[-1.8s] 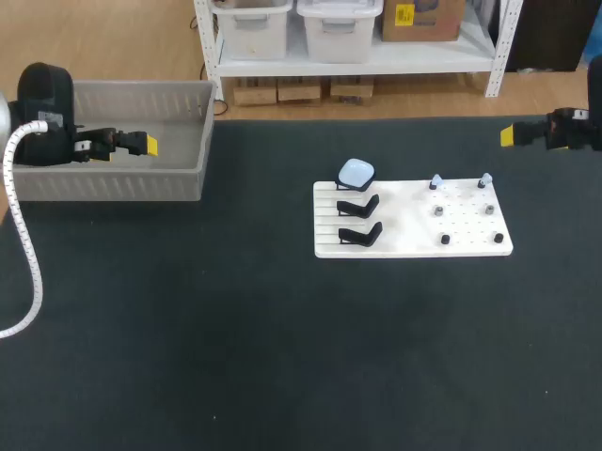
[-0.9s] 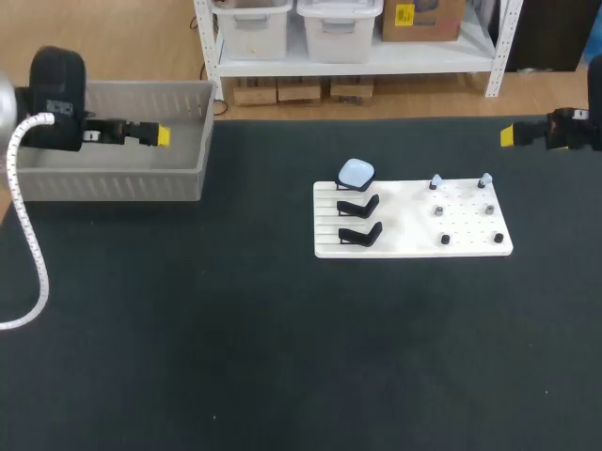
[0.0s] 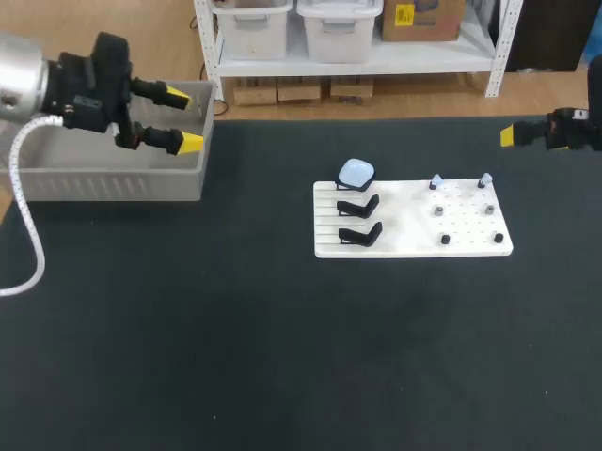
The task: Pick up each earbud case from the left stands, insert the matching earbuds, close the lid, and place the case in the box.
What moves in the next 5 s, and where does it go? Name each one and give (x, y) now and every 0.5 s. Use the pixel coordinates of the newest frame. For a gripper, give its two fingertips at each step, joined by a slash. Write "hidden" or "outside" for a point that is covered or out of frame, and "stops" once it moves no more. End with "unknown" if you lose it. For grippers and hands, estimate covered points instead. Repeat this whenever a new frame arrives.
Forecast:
robot's left gripper: (188, 104)/(200, 141) (207, 103)/(207, 137) (229, 113)/(226, 149) (270, 125)/(264, 162) (298, 138)/(292, 171) (315, 152)/(309, 181) (324, 158)/(321, 184) (333, 157)/(331, 183) (341, 159)/(338, 181) (343, 163)/(341, 180) (347, 165)/(345, 180)

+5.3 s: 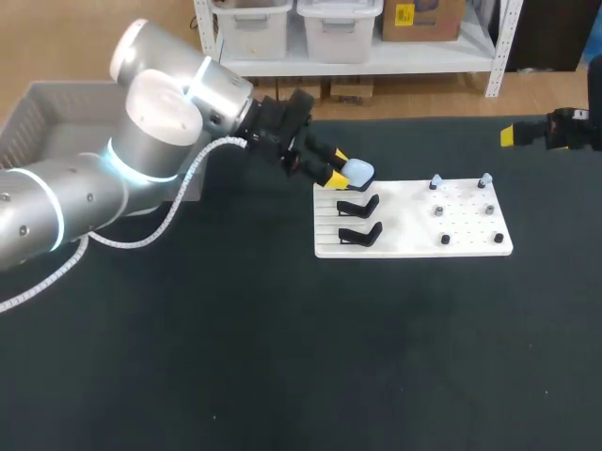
light blue earbud case: (356, 173) (356, 173) (357, 173) (357, 171) (354, 155) (345, 130) (343, 142) (343, 152) stops
robot's left gripper: (349, 168)/(347, 182) (349, 169)/(347, 183) (350, 169)/(349, 182) (352, 172)/(351, 180) (350, 150)/(348, 158) (344, 128)/(341, 138) (343, 145)/(340, 155) (340, 152)/(339, 163) stops
robot's right gripper: (504, 141)/(547, 144) (504, 141)/(547, 144) (504, 141)/(547, 144) (504, 141)/(547, 144) (504, 141)/(547, 144) (504, 141)/(547, 144) (504, 141)/(547, 144) (504, 141)/(547, 144) (504, 141)/(547, 144) (489, 141)/(531, 137) (446, 170)/(484, 155)

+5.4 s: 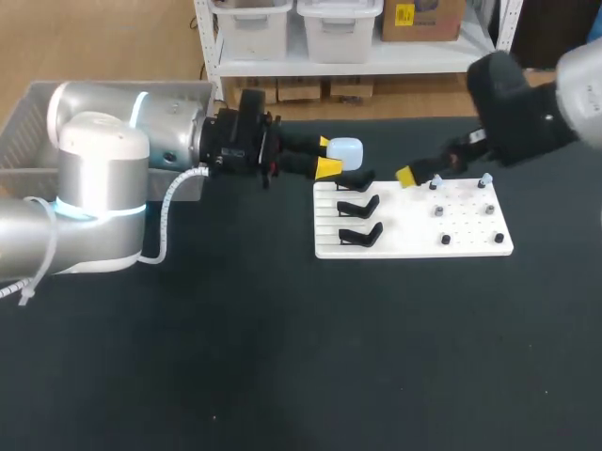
robot's right gripper: (404, 180)/(442, 164) (364, 181)/(404, 164) (345, 178)/(387, 163) (345, 170)/(388, 158) (349, 164)/(393, 155) (351, 160)/(397, 151) (353, 137)/(400, 129) (393, 118)/(440, 100) (442, 137)/(490, 111) (465, 154)/(513, 126) (475, 168)/(522, 145)

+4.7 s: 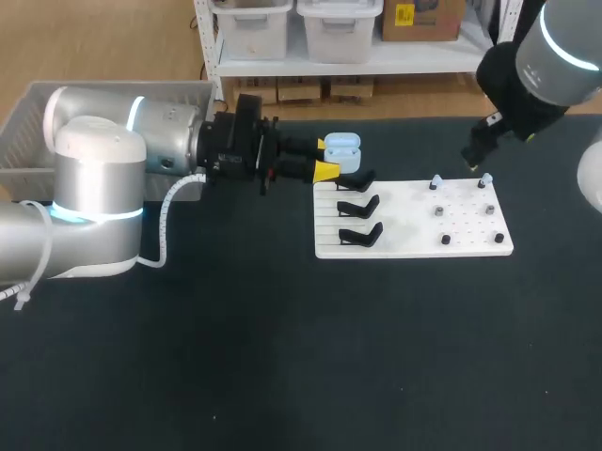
robot's right gripper: (473, 164)/(520, 138) (472, 167)/(519, 144) (472, 167)/(519, 145) (470, 180)/(514, 154) (477, 185)/(506, 167) (480, 186)/(501, 172) (482, 185)/(498, 175) (484, 184)/(496, 177) (486, 183)/(494, 179) (496, 167)/(505, 163) (496, 161)/(507, 158)

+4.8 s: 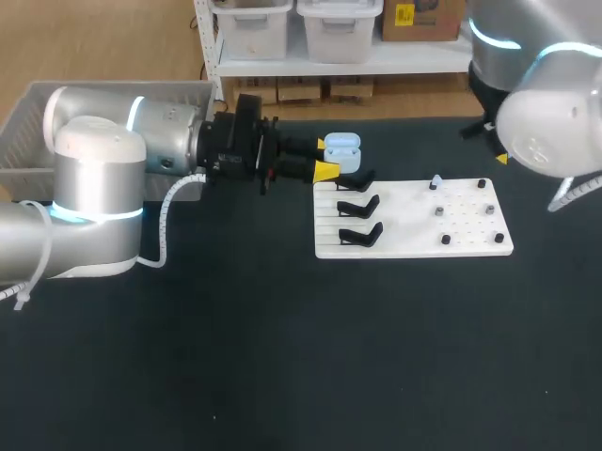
light blue earbud case: (342, 153) (342, 153) (342, 153) (348, 164) (359, 168) stops
light blue earbud: hidden hidden (498, 158) (495, 150) (472, 142) (460, 141) (450, 140) (415, 136) (384, 144) (378, 148) (372, 152)
robot's left gripper: (340, 156)/(339, 167) (340, 156)/(339, 167) (340, 156)/(339, 167) (346, 168)/(345, 179) (357, 171)/(356, 183) stops
robot's right gripper: (506, 158)/(517, 154) (491, 162)/(503, 159) (494, 163)/(506, 161) (492, 154)/(505, 153) (462, 146)/(476, 146) (453, 145)/(466, 147) (453, 145)/(466, 147) (411, 138)/(424, 141) (377, 146)/(389, 148) (366, 151)/(377, 153) (367, 159)/(378, 161)

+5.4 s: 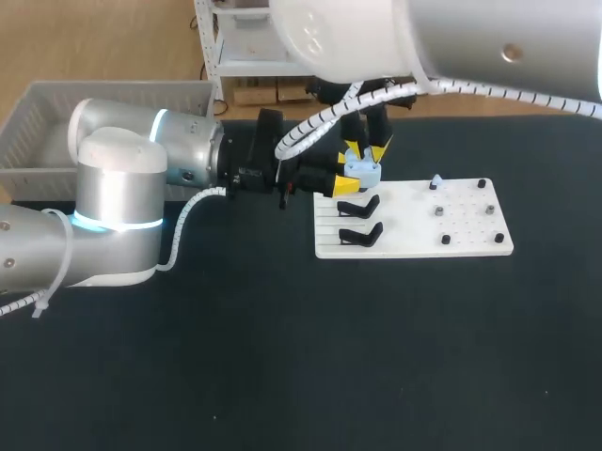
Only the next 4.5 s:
robot's right gripper: (368, 157)/(379, 160) (370, 155)/(381, 157) (370, 154)/(379, 158) (365, 158)/(374, 162) (366, 162)/(375, 166) (367, 163)/(375, 167) (361, 151)/(388, 163) (398, 125)/(427, 141) (424, 120)/(453, 130) (434, 148)/(462, 156)

